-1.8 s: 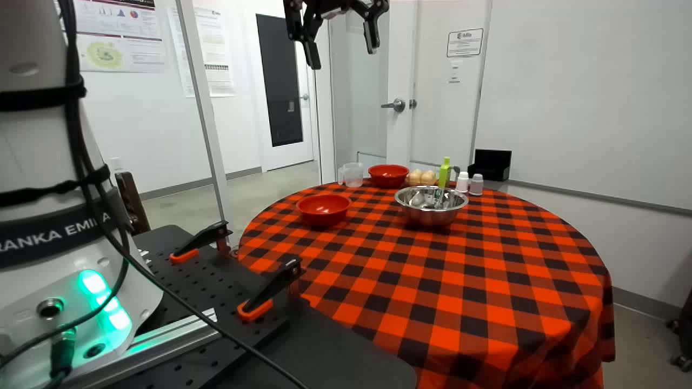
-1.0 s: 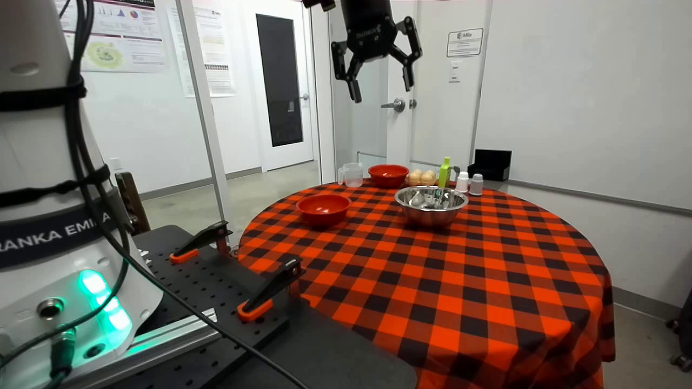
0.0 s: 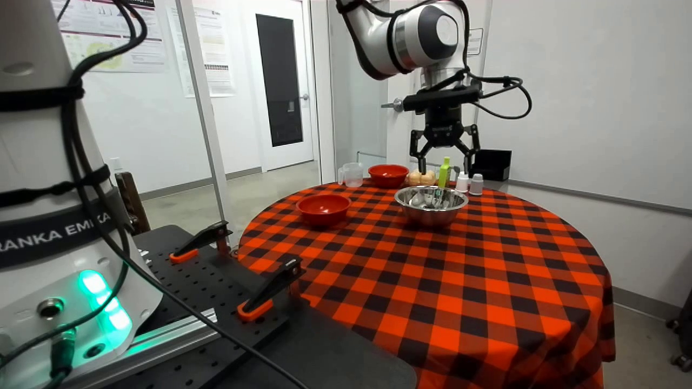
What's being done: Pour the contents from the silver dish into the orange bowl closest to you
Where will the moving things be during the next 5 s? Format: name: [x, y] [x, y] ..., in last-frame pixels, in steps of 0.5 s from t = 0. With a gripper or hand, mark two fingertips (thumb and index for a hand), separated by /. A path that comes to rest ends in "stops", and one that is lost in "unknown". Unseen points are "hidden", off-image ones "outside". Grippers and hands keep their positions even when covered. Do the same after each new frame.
silver metal bowl: [430, 205] [430, 205] [430, 205] [436, 205] [440, 206] [446, 204] [449, 201] [444, 190] [440, 175] [420, 173] [401, 171]
gripper: [466, 174]/[426, 175] [490, 194]/[453, 191] [487, 209]/[454, 202] [483, 225]/[454, 218] [475, 221]/[464, 219] [476, 213]/[473, 212] [479, 208]/[476, 207] [478, 196]/[475, 196] [475, 178]/[473, 177] [446, 171]/[443, 171] [425, 163]/[423, 163]

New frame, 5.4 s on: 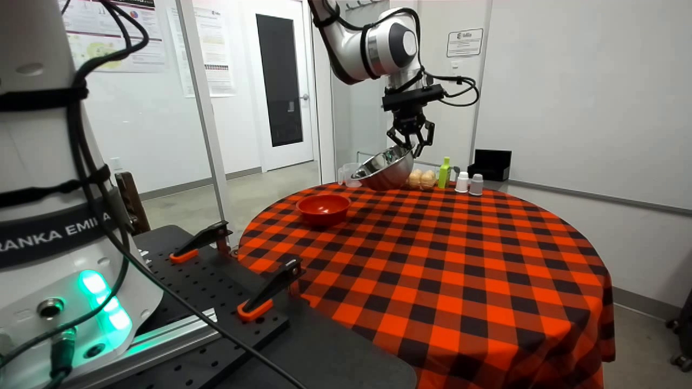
silver metal bowl: [385, 170] [377, 168] [373, 166] [372, 165] [367, 165] [362, 163] [361, 164] [357, 163] [357, 162] [357, 159] [358, 156]
gripper: [416, 160]/[414, 161] [409, 158]/[406, 159] [398, 148]/[396, 149] [398, 143]/[397, 145] [384, 142]/[383, 143] [381, 137]/[379, 138] [375, 137]/[374, 138] [369, 134]/[368, 136] [367, 131]/[366, 133] [366, 127]/[365, 129] [365, 123]/[364, 125]

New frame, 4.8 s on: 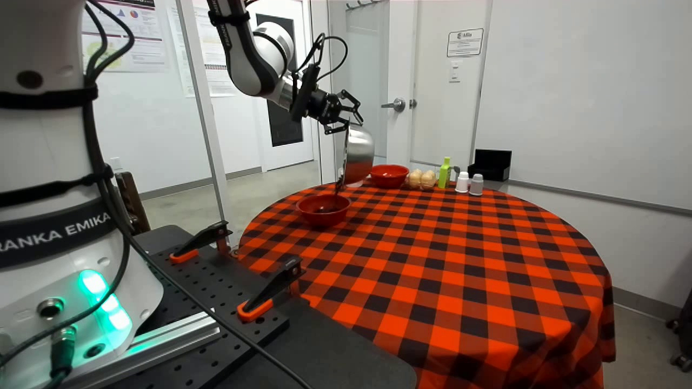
silver metal bowl: [357, 158] [359, 153] [359, 150] [354, 149] [353, 149] [352, 149] [348, 148] [344, 147] [357, 148] [370, 148] [384, 149]
hand on the left: outside outside outside [156, 122]/[152, 124] [278, 125]/[272, 128] outside outside outside outside outside outside
hand on the right: outside outside [165, 101]/[162, 106] [259, 119]/[255, 123] outside outside outside outside outside outside outside
gripper: [365, 125]/[364, 127] [366, 119]/[365, 121] [364, 115]/[363, 117] [358, 115]/[357, 117] [355, 114]/[354, 116] [356, 115]/[355, 117] [356, 115]/[355, 117] [344, 112]/[344, 115] [318, 103]/[319, 106] [338, 117]/[338, 119] [389, 117]/[388, 119]

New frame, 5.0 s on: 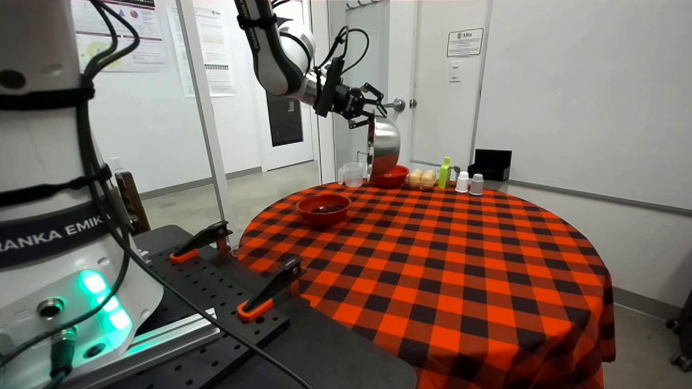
silver metal bowl: [384, 149] [396, 166] [393, 178] [394, 188] [404, 194] [415, 199] [424, 201] [433, 202] stops
gripper: [389, 117]/[388, 119] [418, 142]/[416, 144] [421, 167]/[419, 168] [427, 184]/[424, 184] [433, 198]/[431, 197] [442, 208]/[440, 207] [454, 221]/[441, 214] [474, 214]/[443, 214] [470, 172]/[440, 186] [436, 161]/[405, 170] [389, 146]/[356, 151]

